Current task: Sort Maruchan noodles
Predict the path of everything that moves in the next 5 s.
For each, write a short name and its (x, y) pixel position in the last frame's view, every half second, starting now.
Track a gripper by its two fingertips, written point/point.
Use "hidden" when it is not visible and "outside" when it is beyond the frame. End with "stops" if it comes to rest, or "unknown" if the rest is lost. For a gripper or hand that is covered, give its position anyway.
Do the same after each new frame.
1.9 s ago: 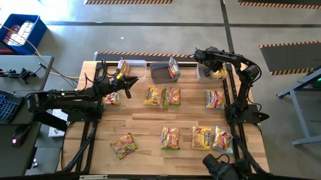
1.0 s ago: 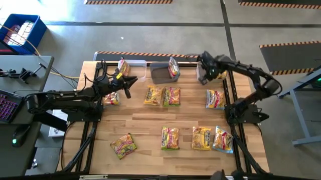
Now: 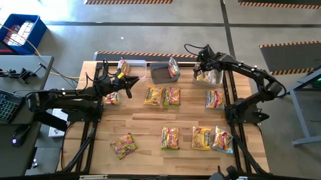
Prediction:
yellow noodle packet: (205, 75) (205, 75) (212, 75) (216, 75) stops
robot's left gripper: (139, 77)/(139, 79) (139, 77)/(139, 79) (139, 78)/(139, 79) (139, 78)/(139, 79) (139, 78)/(139, 79) (139, 78)/(139, 79) (139, 78)/(139, 79) (146, 84)/(146, 84) (155, 82)/(155, 83) (156, 79)/(156, 79) (155, 77)/(155, 77)
robot's right gripper: (201, 67)/(201, 67) (196, 74)/(201, 72) (209, 74)/(209, 74) (218, 72)/(218, 72) (219, 73)/(219, 73) (220, 74)/(222, 73) (217, 65)/(220, 64) (182, 75)/(182, 75) (178, 78)/(178, 78) stops

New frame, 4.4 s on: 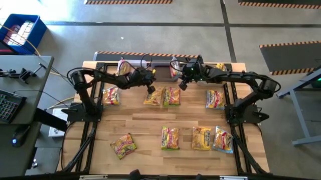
green and pink noodle packet: (172, 96) (172, 97) (172, 97) (172, 97) (171, 103) (170, 108) (170, 108) (168, 105) (167, 103) (167, 102) (165, 96)
robot's left gripper: (156, 79)/(156, 79) (156, 76)/(156, 76) (151, 87)/(151, 87) (151, 98)/(152, 99) (156, 107)/(156, 111) (163, 112)/(162, 118) (163, 112)/(163, 113) (164, 107)/(164, 107) (164, 105)/(164, 105) (163, 102)/(163, 104) (151, 99)/(151, 101)
robot's right gripper: (178, 77)/(178, 77) (179, 76)/(179, 76) (175, 87)/(175, 87) (175, 94)/(175, 93) (174, 105)/(174, 105) (173, 110)/(173, 109) (172, 110)/(172, 109) (170, 112)/(173, 104) (171, 110)/(173, 101) (171, 105)/(171, 104) (168, 97)/(168, 96)

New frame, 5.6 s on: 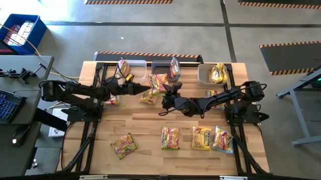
green and pink noodle packet: (159, 84) (157, 83) (155, 83) (153, 79) (150, 72) (136, 67) (127, 67) (125, 69) stops
robot's left gripper: (151, 87)/(150, 88) (151, 85)/(150, 84) (153, 82)/(153, 82) (153, 81)/(153, 81) (146, 73)/(147, 73) (134, 66)/(135, 67) (124, 65)/(125, 66) (126, 67)/(127, 68) (126, 69)/(127, 70) (125, 67)/(126, 69) (122, 66)/(124, 69)
robot's right gripper: (163, 86)/(164, 85) (161, 86)/(161, 85) (160, 85)/(160, 84) (159, 86)/(160, 83) (161, 83)/(164, 79) (160, 81)/(160, 80) (161, 80)/(161, 80) stops

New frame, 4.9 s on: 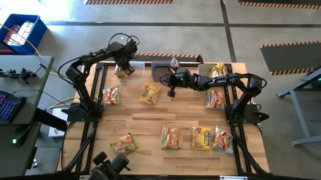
robot's left gripper: (122, 66)/(124, 68) (122, 67)/(124, 69) (119, 64)/(121, 67) (118, 63)/(121, 66) (128, 64)/(130, 67) (124, 63)/(124, 63) (135, 61)/(135, 62) (140, 78)/(140, 78) (143, 86)/(143, 86) (149, 88)/(149, 88) (151, 88)/(151, 89)
robot's right gripper: (163, 81)/(163, 81) (163, 81)/(163, 81) (163, 81)/(163, 81) (164, 81)/(164, 81) (164, 81)/(164, 81) (164, 81)/(164, 81) (162, 82)/(162, 82) (163, 84)/(163, 84) (166, 102)/(166, 99) (172, 117)/(172, 112) (192, 133)/(193, 129)

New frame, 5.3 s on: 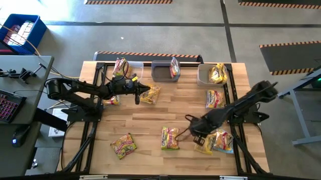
blue and pink noodle packet: (224, 141) (224, 141) (223, 141) (219, 130) (203, 121) (187, 116) (174, 113) (171, 115) (167, 117) stops
yellow noodle packet: (205, 143) (205, 142) (205, 142) (202, 138) (199, 138) stops
robot's left gripper: (151, 88)/(151, 88) (151, 88)/(151, 88) (151, 89)/(151, 89) (151, 90)/(151, 90) (151, 91)/(151, 91) (152, 101)/(152, 102) (156, 101)/(157, 104) (167, 103)/(167, 107) (167, 106)/(166, 110) (164, 110)/(164, 111) (164, 110)/(164, 110)
robot's right gripper: (201, 135)/(201, 134) (219, 140)/(219, 140) (224, 141)/(224, 141) (220, 125)/(220, 125) (197, 116)/(197, 116) (174, 113)/(174, 113) (177, 106)/(177, 106) (172, 114)/(172, 114) (169, 116)/(169, 116) (167, 114)/(167, 114) (173, 115)/(175, 112)

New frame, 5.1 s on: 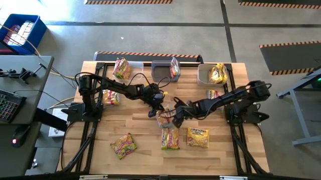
blue and pink noodle packet: (166, 117) (167, 116) (168, 114) (166, 112) (167, 111) (169, 110) stops
robot's left gripper: (164, 110)/(164, 110) (165, 110)/(165, 110) (167, 107)/(167, 107) (168, 99)/(168, 100) (152, 88)/(152, 90) (148, 92)/(148, 93) (148, 102)/(148, 104) (160, 110)/(160, 110) (161, 111)/(161, 111) stops
robot's right gripper: (174, 116)/(177, 112) (172, 112)/(175, 110) (169, 113)/(172, 112) (167, 110)/(167, 110) (166, 100)/(166, 100) (174, 108)/(177, 105) (174, 109)/(178, 108) (171, 110)/(175, 109) (171, 110)/(175, 109) (171, 112)/(175, 112) (167, 110)/(170, 111)

